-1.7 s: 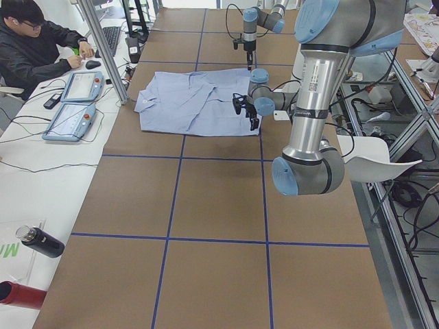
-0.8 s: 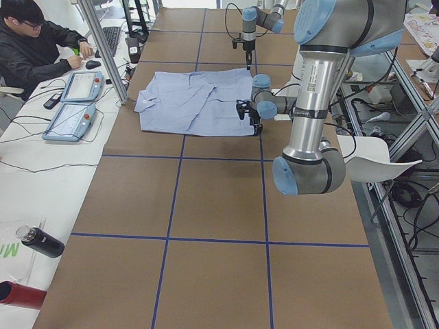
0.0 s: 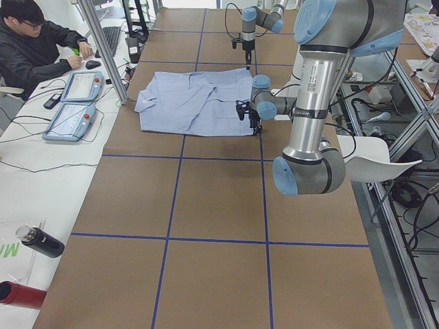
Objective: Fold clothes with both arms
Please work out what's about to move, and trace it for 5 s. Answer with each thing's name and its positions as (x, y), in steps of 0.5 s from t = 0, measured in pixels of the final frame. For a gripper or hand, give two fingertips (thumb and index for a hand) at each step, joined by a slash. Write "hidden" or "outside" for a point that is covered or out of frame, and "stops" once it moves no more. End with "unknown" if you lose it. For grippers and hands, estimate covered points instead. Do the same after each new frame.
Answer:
human hand on the left: (80, 58)/(83, 59) (81, 57)/(84, 58) (81, 56)/(84, 58) (81, 56)/(84, 57) (81, 55)/(84, 57) (80, 55)/(83, 56) (79, 54)/(83, 56) (79, 53)/(82, 54) (78, 52)/(81, 53) stops
robot's left gripper: (254, 135)/(252, 128) (254, 134)/(252, 128) (254, 135)/(252, 130) (254, 136)/(252, 131) (254, 136)/(252, 132) (254, 132)/(254, 132) (255, 126)/(255, 126) (260, 121)/(260, 120) (260, 112)/(260, 112) (242, 103)/(242, 103) (228, 111)/(228, 111)
robot's right gripper: (248, 70)/(248, 70) (248, 70)/(248, 70) (248, 70)/(248, 70) (248, 70)/(248, 70) (248, 70)/(248, 70) (248, 69)/(248, 69) (249, 68)/(249, 68) (252, 66)/(252, 66) (251, 65)/(251, 64) (235, 65)/(235, 65) (223, 64)/(223, 64)

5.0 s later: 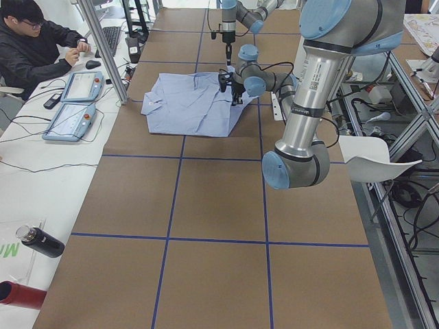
light blue shirt: (195, 104) (190, 104) (186, 105) (184, 104) (182, 104) (180, 103) stops
robot's left gripper: (229, 110)/(229, 110) (222, 111)/(222, 111) (208, 107)/(208, 107) (193, 106)/(193, 106) (182, 107)/(182, 107) (172, 117)/(172, 117) (167, 124)/(167, 124) (166, 126)/(166, 126) stops
robot's right gripper: (224, 64)/(224, 64) (216, 60)/(216, 60) (208, 59)/(208, 59) (196, 58)/(196, 58) (183, 54)/(183, 54) (175, 58)/(175, 58) (171, 59)/(172, 59) (170, 58)/(170, 57) (169, 58)/(169, 58) (167, 59)/(167, 59) (165, 60)/(165, 60)

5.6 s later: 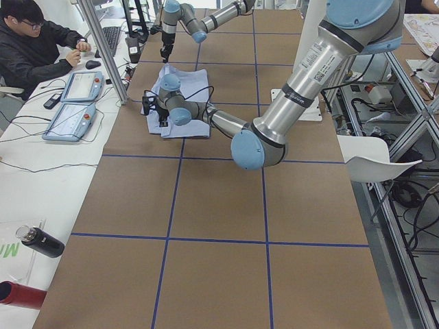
light blue shirt: (178, 103) (178, 104) (178, 104) (178, 104) (178, 104) (178, 104) (179, 103) (185, 98) (197, 91) (213, 86) (228, 81)
robot's left gripper: (161, 127)/(161, 122) (157, 129)/(155, 114) (158, 122)/(156, 107) (160, 117)/(158, 101) (161, 115)/(159, 100) (161, 114)/(159, 98) (161, 113)/(159, 97) (163, 110)/(160, 95) (164, 109)/(162, 93) (166, 108)/(164, 92) (167, 107)/(165, 91)
robot's right gripper: (165, 63)/(166, 62) (164, 63)/(169, 59) (177, 67)/(182, 62) (194, 70)/(198, 65) (201, 75)/(204, 70) (202, 76)/(204, 72) (205, 74)/(205, 74) (217, 67)/(217, 67) (236, 59)/(236, 59) (256, 60)/(256, 59) (269, 60)/(269, 60)

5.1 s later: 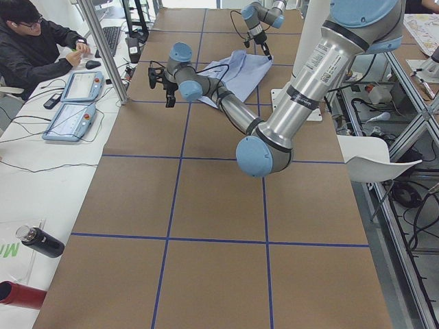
robot's left gripper: (168, 107)/(166, 91) (175, 108)/(173, 92) (203, 102)/(200, 87) (221, 104)/(217, 91) (226, 113)/(221, 100) (229, 114)/(224, 103) (230, 115)/(226, 104) (231, 116)/(227, 106) (230, 114)/(227, 108) (229, 111)/(229, 109) (222, 110)/(222, 110)
robot's right gripper: (271, 60)/(271, 60) (270, 60)/(269, 59) (244, 53)/(244, 51) (229, 44)/(230, 43) (226, 44)/(228, 43) stops

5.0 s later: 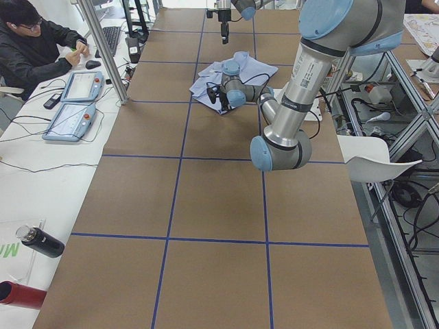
light blue shirt: (233, 82) (224, 86) (215, 91) (206, 96) (203, 97) stops
robot's left gripper: (224, 110)/(224, 110) (202, 111)/(202, 110) (181, 109)/(181, 109) (160, 109)/(160, 109) (157, 103)/(157, 103) (157, 101)/(156, 90) (172, 101)/(172, 85) (184, 103)/(185, 86) (186, 104)/(187, 88) stops
robot's right gripper: (225, 45)/(227, 44) (224, 44)/(226, 43) (222, 44)/(224, 43) (222, 44)/(224, 43) (220, 44)/(222, 43) (219, 47)/(221, 45) (210, 59)/(211, 56) (202, 78)/(202, 72) (199, 91)/(198, 84) (207, 97)/(205, 91) (208, 96)/(206, 93)

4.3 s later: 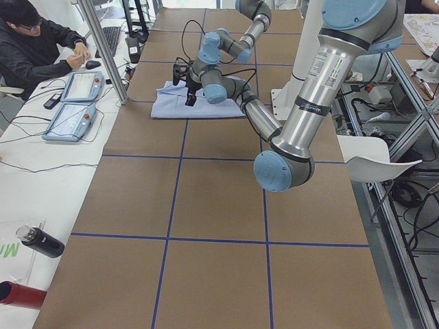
robot's right gripper: (204, 95)/(202, 88) (208, 97)/(206, 92) (208, 96)/(207, 93) (209, 98)/(207, 94) (209, 98)/(208, 94) (209, 98)/(208, 95) (209, 97)/(208, 95) (208, 95)/(208, 95) (207, 86)/(207, 86) (205, 72)/(205, 72) (206, 70)/(206, 70)

